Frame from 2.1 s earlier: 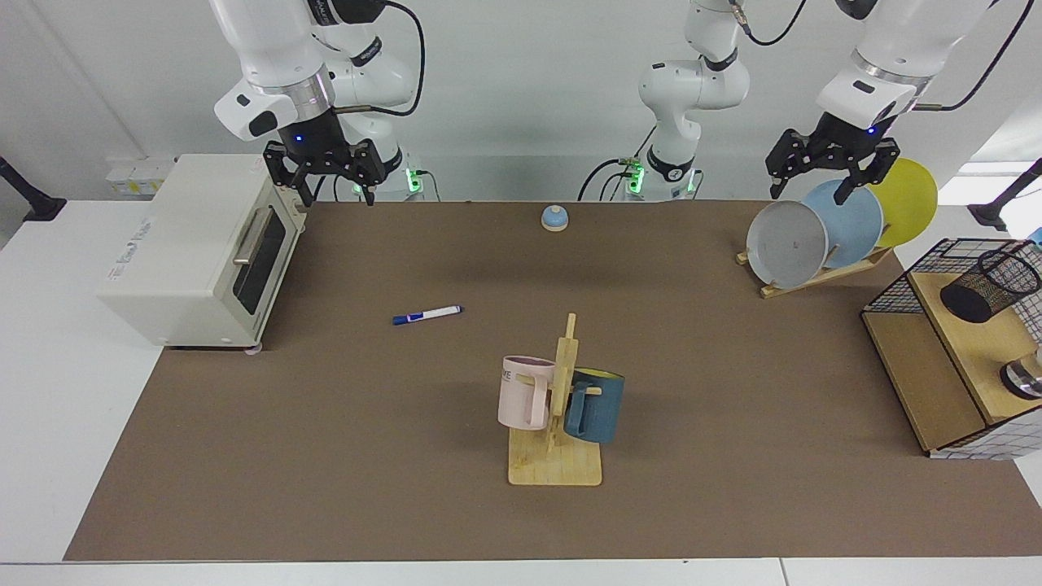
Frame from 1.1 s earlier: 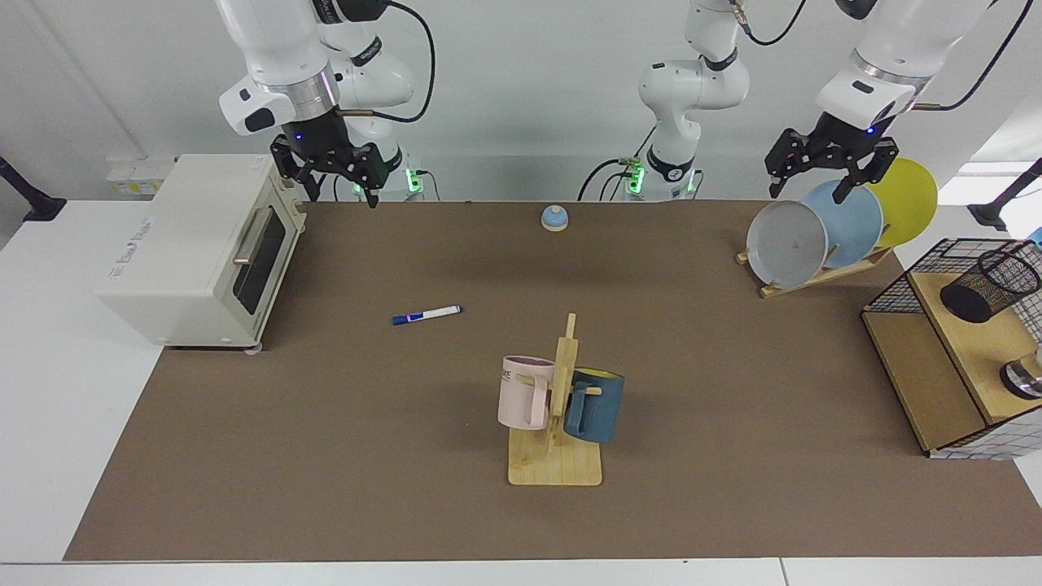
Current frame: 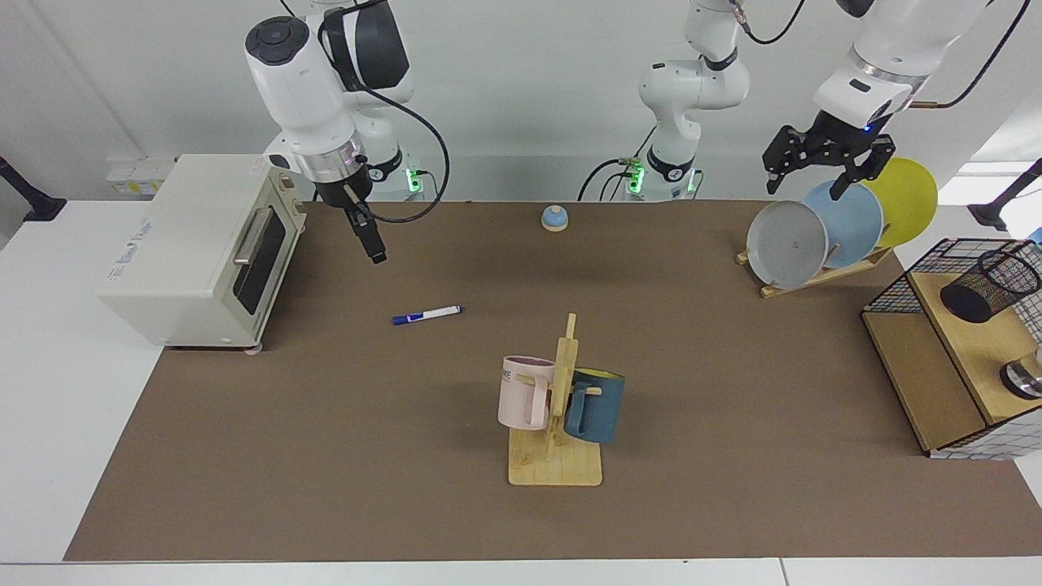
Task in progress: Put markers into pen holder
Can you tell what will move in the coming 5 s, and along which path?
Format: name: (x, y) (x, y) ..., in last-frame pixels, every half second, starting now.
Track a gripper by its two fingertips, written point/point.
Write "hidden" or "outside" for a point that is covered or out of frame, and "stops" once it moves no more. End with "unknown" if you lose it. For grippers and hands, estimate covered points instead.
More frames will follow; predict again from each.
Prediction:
blue and white marker: (427, 316) (427, 316) (427, 316) (427, 316) (427, 316) (427, 316) (427, 318) (427, 316) (424, 306) (419, 260) (433, 222)
robot's right gripper: (364, 227)/(381, 261) (376, 254)/(384, 291) (386, 283)/(392, 320) (409, 298)/(413, 333) (413, 300)/(417, 333) (414, 306)/(418, 339) (417, 319)/(418, 332) (419, 323)/(420, 328) (414, 311)/(415, 317) (404, 264)/(405, 270) (428, 226)/(430, 233)

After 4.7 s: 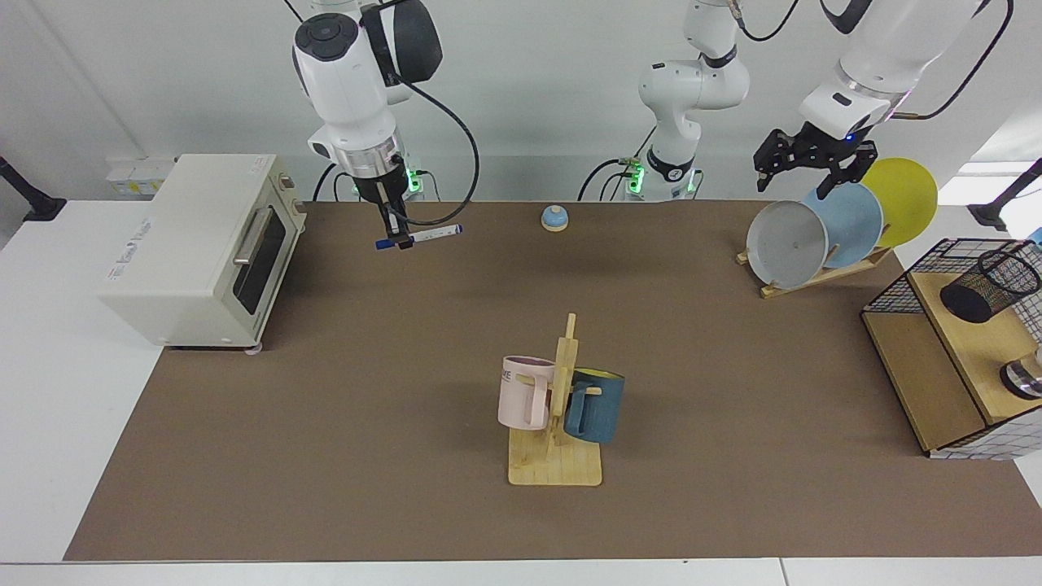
blue and white marker: (418, 236) (444, 210) (490, 191) (521, 190) (543, 193) (565, 199) stops
robot's left gripper: (762, 190)/(818, 196) (762, 189)/(818, 195) (744, 186)/(800, 196) (669, 171)/(717, 199) (647, 171)/(679, 208) (613, 177)/(636, 214) (575, 181)/(595, 214) (573, 185)/(589, 214) (569, 184)/(584, 212) (570, 190)/(581, 210) (575, 200)/(579, 207)
robot's right gripper: (406, 240)/(408, 247) (433, 215)/(435, 222) (477, 198)/(478, 204) (509, 194)/(511, 199) (529, 195)/(533, 201) (557, 200)/(560, 205) stops

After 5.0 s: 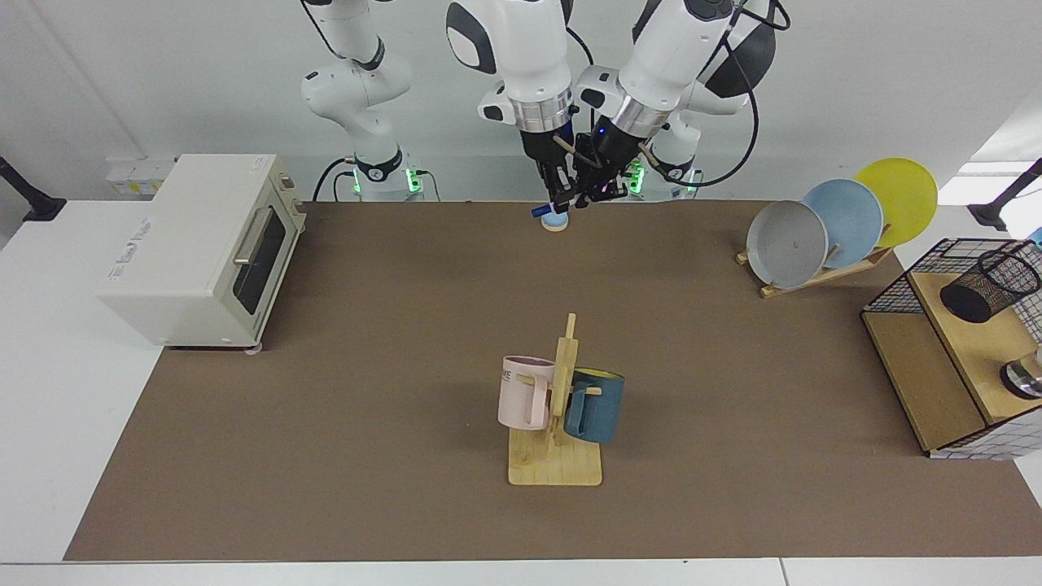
blue and white marker: (568, 205) (568, 205) (567, 203) (579, 208) (600, 217) (691, 236) (789, 226) (877, 221) (964, 203) (1040, 210) hidden
robot's left gripper: (575, 200)/(579, 207) (574, 200)/(579, 208) (572, 199)/(576, 207) (574, 200)/(579, 208) (609, 212)/(614, 219) (702, 228)/(710, 234) (790, 215)/(801, 219) (888, 206)/(900, 209) (968, 180)/(982, 183) outside outside
robot's right gripper: (559, 206)/(562, 211) (558, 206)/(562, 212) (554, 193)/(571, 221) (535, 197)/(558, 227) (474, 219)/(506, 246) (414, 230)/(460, 246) (379, 227)/(433, 231) (368, 223)/(424, 225) (360, 217)/(416, 219) (333, 222)/(389, 227) (328, 222)/(384, 224)

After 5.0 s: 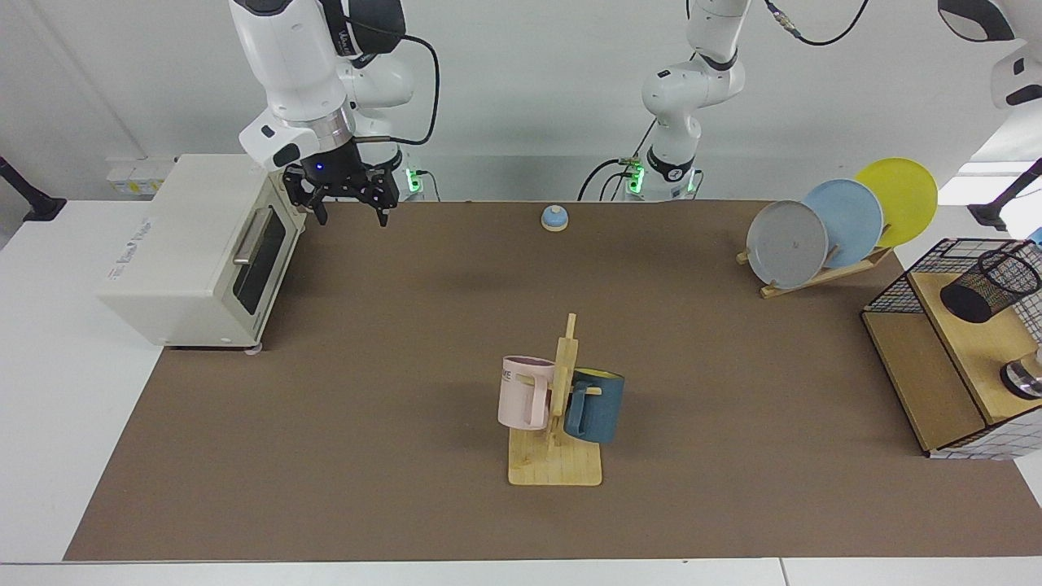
blue and white marker: hidden hidden (1032, 252) (1025, 261) (1015, 270) (1007, 276) stops
robot's left gripper: outside outside outside outside (1037, 250)/outside (1026, 257)/(1033, 264) (1016, 260)/(1023, 267) (1008, 254)/(1028, 274) (999, 245)/(1035, 281) (1002, 245)/(1039, 281) (1021, 240)/outside

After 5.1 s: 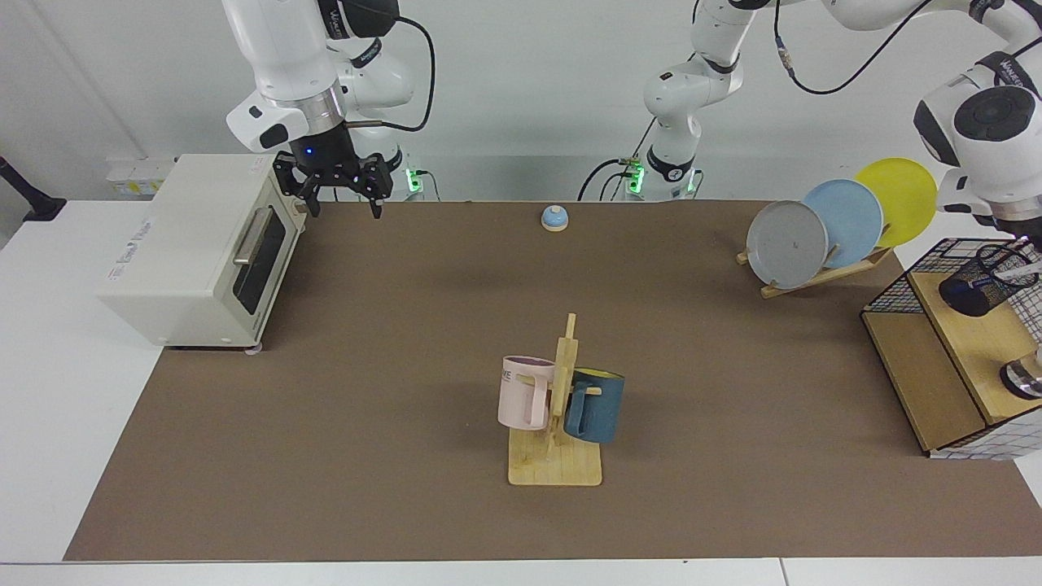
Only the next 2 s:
robot's left gripper: (1027, 238)/outside outside (919, 206)/(983, 231) (775, 210)/(834, 226) (743, 197)/(800, 207)

